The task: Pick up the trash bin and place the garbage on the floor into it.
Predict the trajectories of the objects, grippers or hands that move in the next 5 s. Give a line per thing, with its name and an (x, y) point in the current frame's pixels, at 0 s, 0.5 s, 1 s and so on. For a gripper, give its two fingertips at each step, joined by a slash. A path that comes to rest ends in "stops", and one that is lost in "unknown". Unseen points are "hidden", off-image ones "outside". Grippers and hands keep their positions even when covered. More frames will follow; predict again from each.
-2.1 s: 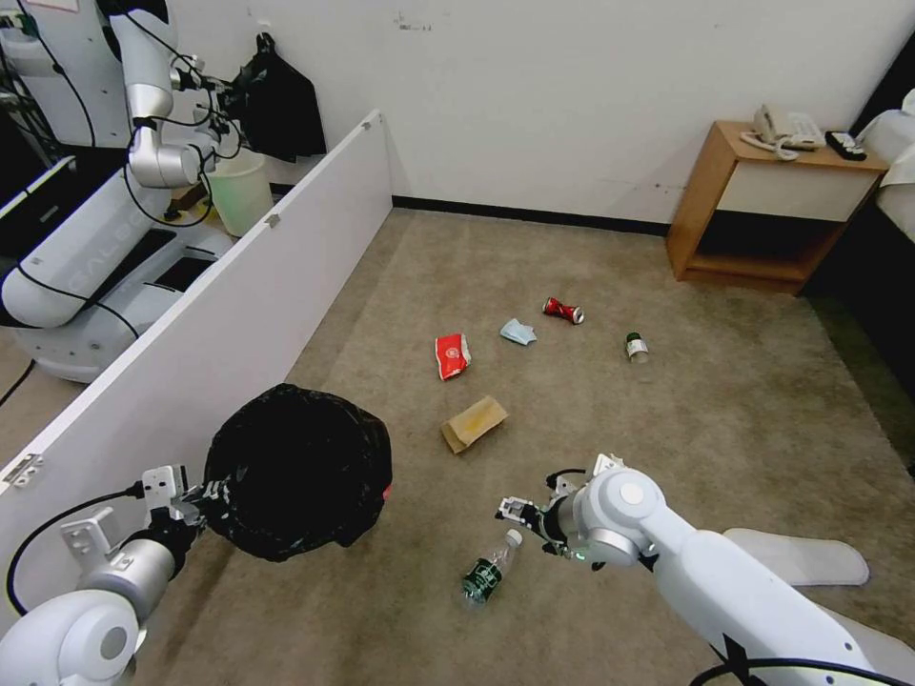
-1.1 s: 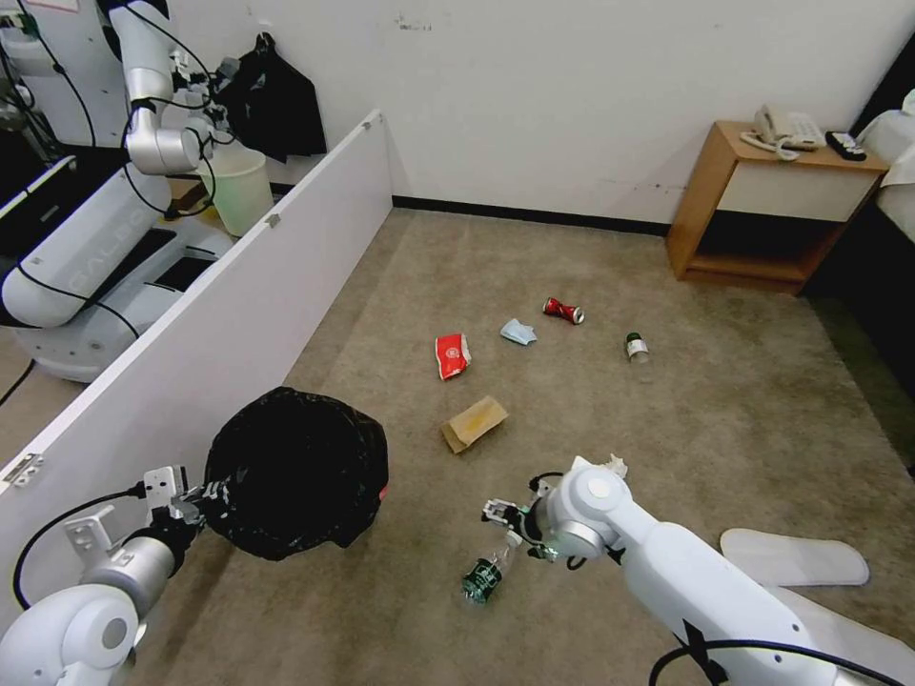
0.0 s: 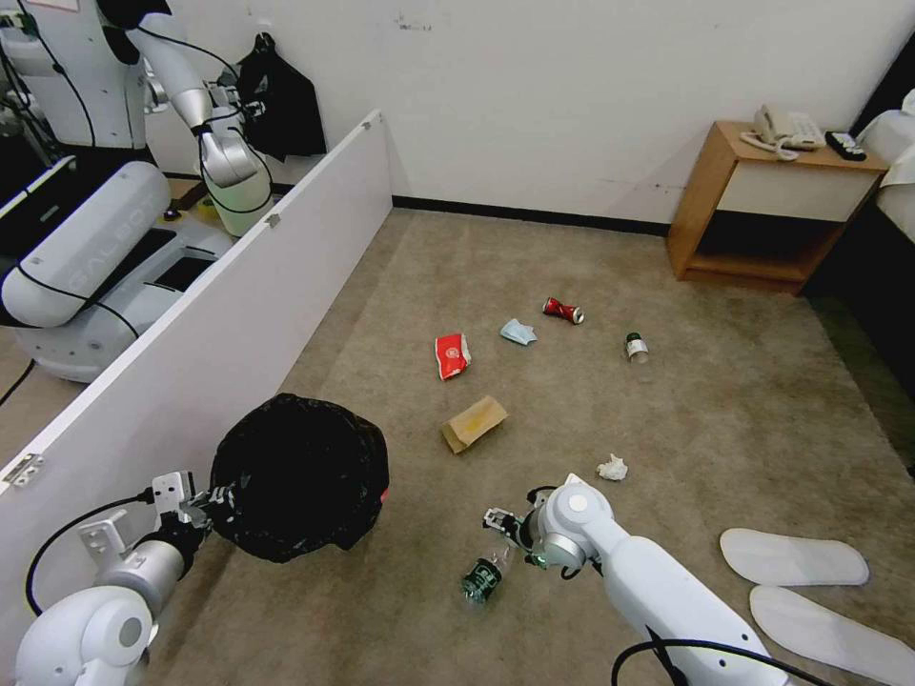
trash bin with black liner: (299, 476) (301, 477) (300, 479) (299, 481) (295, 482) (297, 480) (310, 478) (338, 480) (386, 484) (417, 477) (437, 456)
green-labelled plastic water bottle: (489, 570) (489, 570) (489, 570) (489, 570) (487, 570) (485, 568) (501, 556) (539, 532) (594, 490) (652, 407) (644, 293)
robot's left gripper: (237, 476)/(237, 476) (240, 477)/(240, 477) (241, 480)/(242, 480) (239, 481)/(239, 481) (234, 481)/(234, 481) (234, 480)/(235, 480) (248, 475)/(248, 475) (271, 475)/(271, 474) (323, 473)/(324, 473) (354, 456)/(354, 456) (371, 436)/(371, 436)
robot's right gripper: (528, 559)/(486, 525) (515, 567)/(474, 533) (517, 565)/(478, 532) (515, 570)/(475, 536) (508, 565)/(482, 544) (500, 557)/(490, 549) (511, 546)/(501, 539) (548, 521)/(537, 514) (622, 468)/(610, 462) (672, 370)/(657, 367) (661, 243)/(643, 248)

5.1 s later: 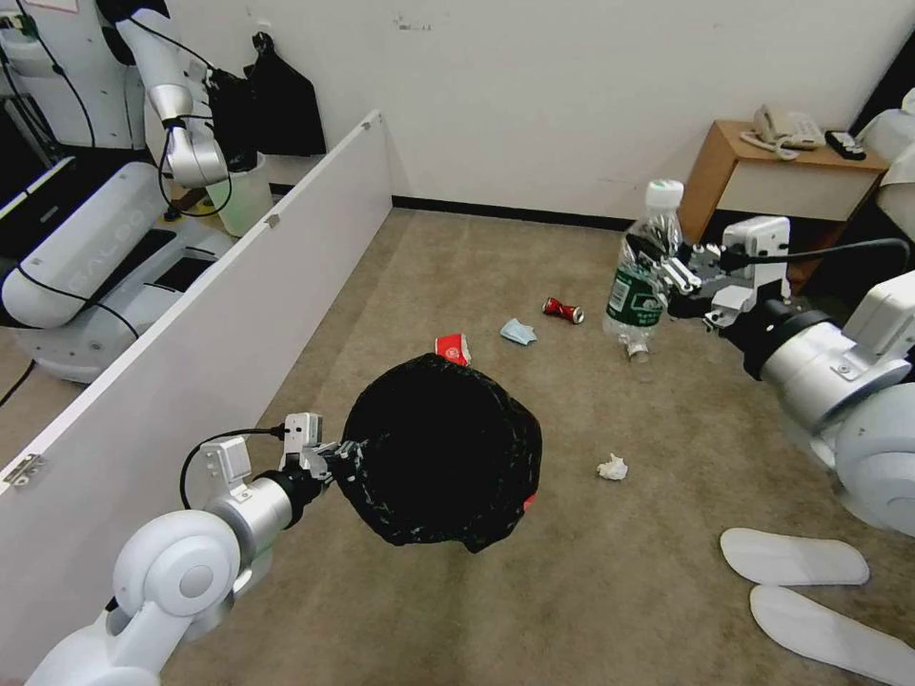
trash bin with black liner: (440, 452) (457, 442) (480, 442) (519, 464) (539, 469) (550, 453) (558, 449) (572, 454) (580, 455) (576, 446) (569, 443)
green-labelled plastic water bottle: (642, 270) (620, 249) (597, 253) (559, 256) (530, 297) (519, 353) (531, 374) (537, 377) (535, 432) (545, 460) (543, 463)
robot's left gripper: (374, 435)/(374, 435) (391, 424)/(391, 424) (414, 420)/(415, 420) (452, 441)/(453, 441) (475, 437)/(475, 437) (483, 420)/(484, 420) (485, 417)/(486, 417) (498, 426)/(499, 426) (506, 423)/(506, 423) (501, 416)/(501, 416) (496, 415)/(496, 415)
robot's right gripper: (654, 233)/(636, 238) (624, 212)/(606, 224) (595, 217)/(578, 233) (553, 215)/(535, 238) (519, 263)/(504, 289) (506, 323)/(494, 347) (522, 344)/(512, 365) (526, 350)/(516, 369) (536, 336)/(507, 392) (544, 326)/(504, 407) (548, 311)/(504, 399)

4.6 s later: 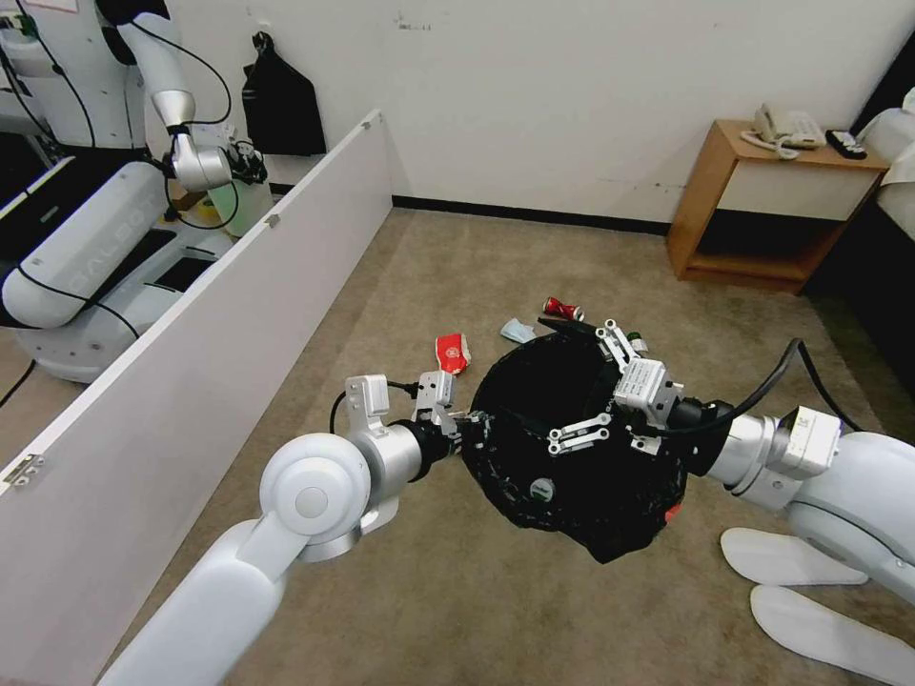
trash bin with black liner: (575, 444) (568, 443) (555, 444) (538, 442) (526, 438) (515, 434) (504, 432) (493, 436) (482, 440) (471, 442) (461, 445)
green-labelled plastic water bottle: (548, 463) (542, 463) (529, 464) (515, 462) (505, 458) (495, 454) (486, 452) (476, 457) (465, 461) (456, 464) (446, 466)
robot's left gripper: (500, 415)/(501, 415) (494, 417)/(494, 417) (482, 419)/(483, 419) (466, 418)/(466, 418) (452, 417)/(453, 417) (446, 412)/(446, 412) (441, 411)/(441, 411) (431, 417)/(431, 417) (419, 421)/(419, 421) (408, 423)/(408, 423) (398, 430)/(398, 430)
robot's right gripper: (546, 324)/(504, 408) (550, 302)/(504, 392) (564, 269)/(511, 362) (600, 239)/(540, 320) (646, 240)/(581, 300) (698, 287)/(633, 322) (731, 340)/(667, 367) (756, 349)/(693, 382) (762, 376)/(707, 413) (766, 398)/(725, 440) (785, 421)/(756, 466)

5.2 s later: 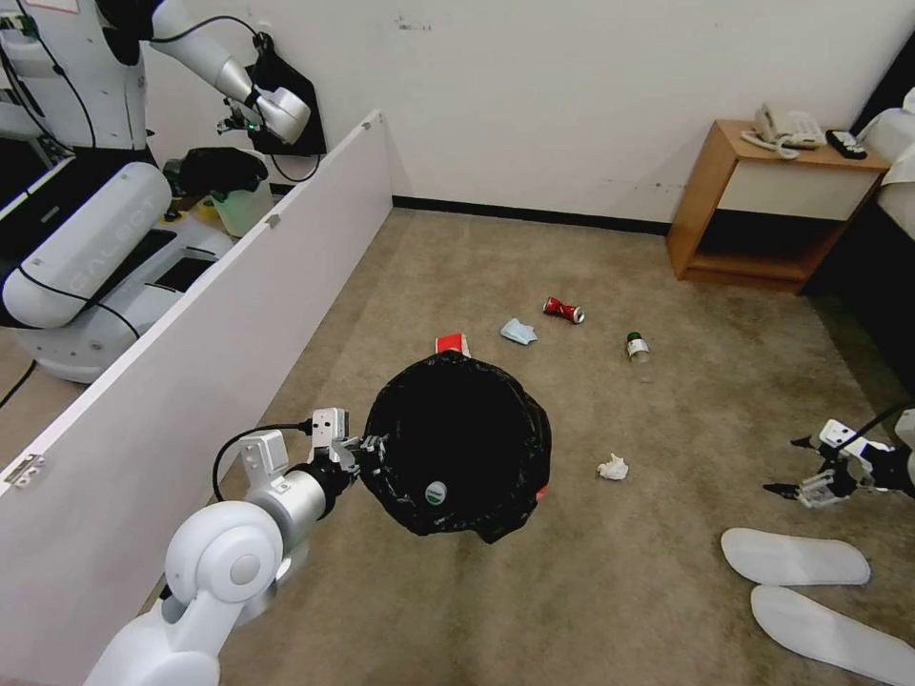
robot's right gripper: (795, 438)/(766, 482) (809, 474)/(781, 515) (818, 493)/(788, 533) (823, 521)/(792, 559) (837, 550)/(808, 590) (869, 581)/(840, 619) (886, 599)/(854, 634) (904, 608)/(868, 639) (899, 612)/(861, 641) (893, 602)/(852, 626) (843, 594)/(806, 618)

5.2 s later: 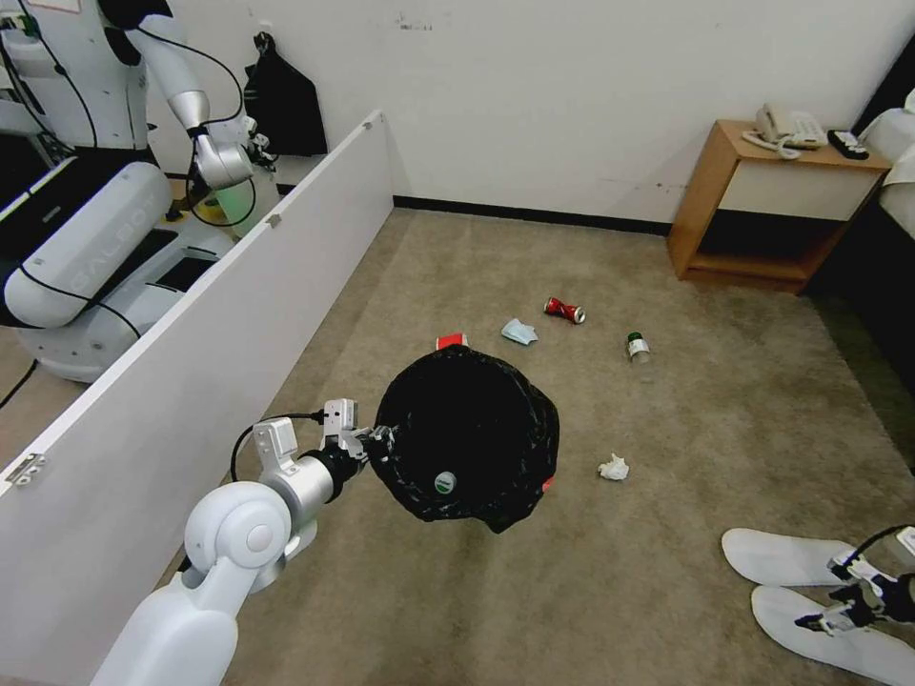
white slipper: (838, 637) (838, 637) (838, 637) (838, 637) (838, 637) (838, 637) (837, 637) (834, 635) (835, 644) (834, 664) (831, 668)
robot's right gripper: (837, 596)/(801, 621) (823, 601)/(790, 627) (810, 607)/(778, 633) (823, 612)/(791, 638) (825, 616)/(792, 641) (816, 608)/(783, 634) (798, 592)/(767, 617) (788, 599)/(759, 625) (795, 612)/(766, 640) (819, 635)/(799, 653) (826, 635)/(823, 638)

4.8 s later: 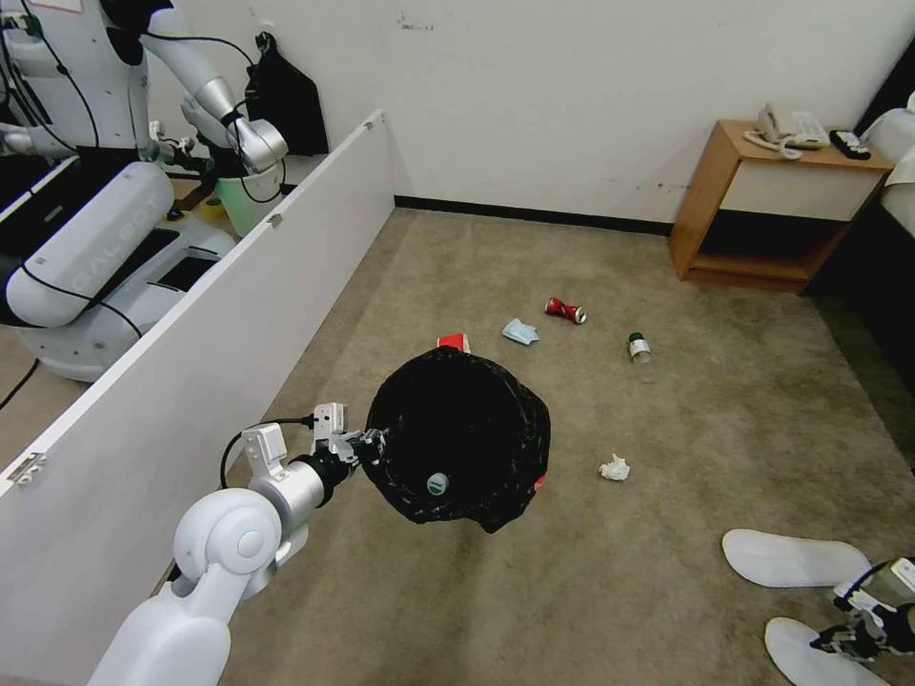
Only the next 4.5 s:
trash bin with black liner: (455, 437) (450, 442) (448, 438) (446, 435) (443, 432) (443, 432) (442, 432) (439, 430) (439, 425) (441, 422)
green-labelled plastic water bottle: (443, 459) (437, 463) (436, 460) (434, 456) (432, 453) (433, 453) (431, 453) (429, 451) (429, 447) (430, 443)
robot's right gripper: (828, 635)/(818, 644) (825, 632)/(825, 632) (834, 622)/(834, 622) (859, 610)/(840, 625) (880, 605)/(845, 637) (871, 609)/(840, 645) (841, 608)/(813, 644) (803, 621)/(781, 660) (781, 629)/(761, 668) (778, 628)/(759, 669)

